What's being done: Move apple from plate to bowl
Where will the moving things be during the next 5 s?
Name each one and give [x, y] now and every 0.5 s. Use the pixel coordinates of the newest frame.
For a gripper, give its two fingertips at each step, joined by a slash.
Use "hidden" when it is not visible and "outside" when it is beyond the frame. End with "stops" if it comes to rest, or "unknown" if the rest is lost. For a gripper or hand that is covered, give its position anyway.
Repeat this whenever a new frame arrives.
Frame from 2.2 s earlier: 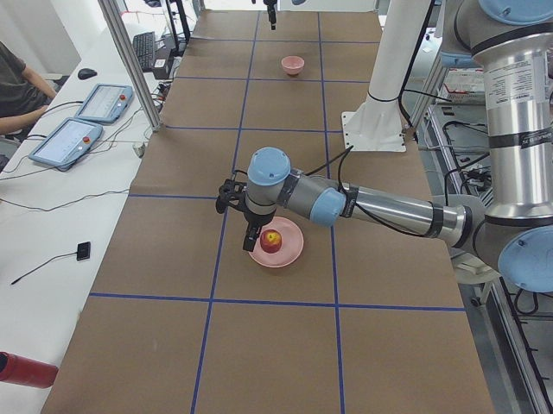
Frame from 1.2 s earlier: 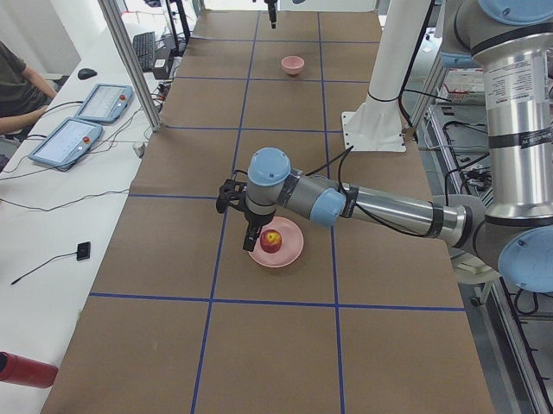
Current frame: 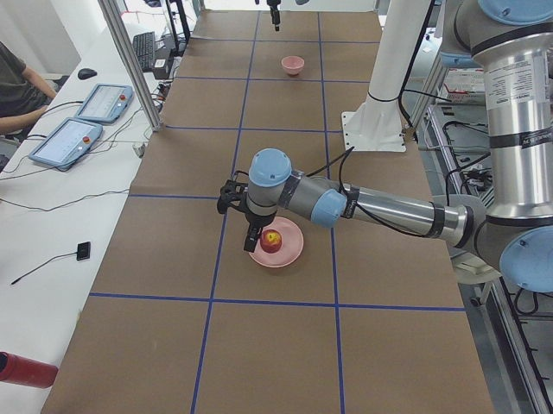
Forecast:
small pink bowl: [293, 66] [293, 66] [293, 66] [289, 66] [283, 66] [276, 66] [248, 87] [237, 105] [239, 118] stops
robot's left gripper: [250, 248]/[260, 221] [250, 248]/[260, 221] [250, 248]/[259, 222] [250, 248]/[259, 221] [249, 247]/[259, 221] [249, 245]/[258, 219] [249, 244]/[259, 218] [251, 244]/[260, 218] [256, 242]/[263, 216] [263, 240]/[269, 215] [263, 244]/[270, 221]
robot's right gripper: [277, 33]/[274, 27] [284, 46]/[280, 39] [288, 59]/[285, 53] [291, 63]/[288, 58] [291, 62]/[290, 62] [278, 63]/[278, 63] [250, 78]/[250, 78] [241, 108]/[242, 108] [245, 114]/[246, 114] [243, 114]/[247, 111] [245, 72]/[253, 68]

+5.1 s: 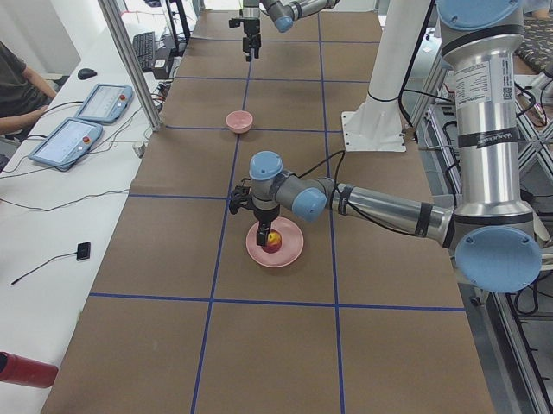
red apple: [271, 241] [271, 241] [271, 241] [271, 241] [270, 232] [264, 177] [256, 130] [244, 114] [239, 110] [239, 116] [239, 119]
robot's left gripper: [263, 245]/[270, 222] [264, 246]/[269, 224] [266, 252]/[271, 231] [268, 252]/[272, 232] [272, 241]/[276, 223] [261, 178]/[263, 161] [254, 127]/[254, 114] [241, 112]/[240, 101] [240, 118]/[239, 107] [239, 122]/[239, 111] [239, 124]/[239, 113]
robot's right gripper: [248, 64]/[255, 61] [262, 48]/[265, 44] [263, 48]/[266, 44] [264, 49]/[267, 45] [263, 50]/[267, 45] [262, 44]/[265, 40] stops

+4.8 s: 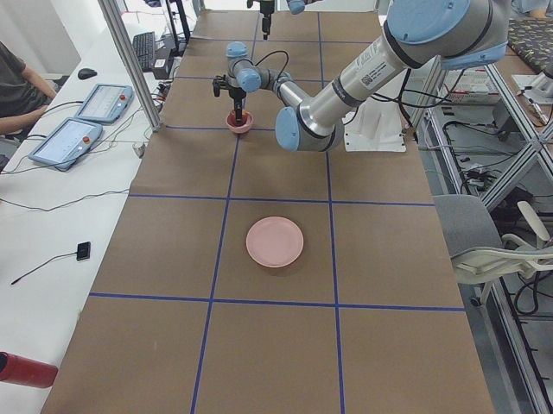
robot's left gripper: [239, 124]/[239, 113] [240, 124]/[240, 113] [240, 122]/[240, 109] [248, 143]/[252, 128] [240, 207]/[252, 188] [231, 250]/[244, 227] [231, 253]/[243, 229] [230, 250]/[242, 226] [229, 247]/[241, 223] stops
robot's right gripper: [265, 41]/[267, 37] [265, 42]/[268, 37] [265, 41]/[267, 37] [264, 36]/[266, 31] [263, 25]/[264, 20] stops

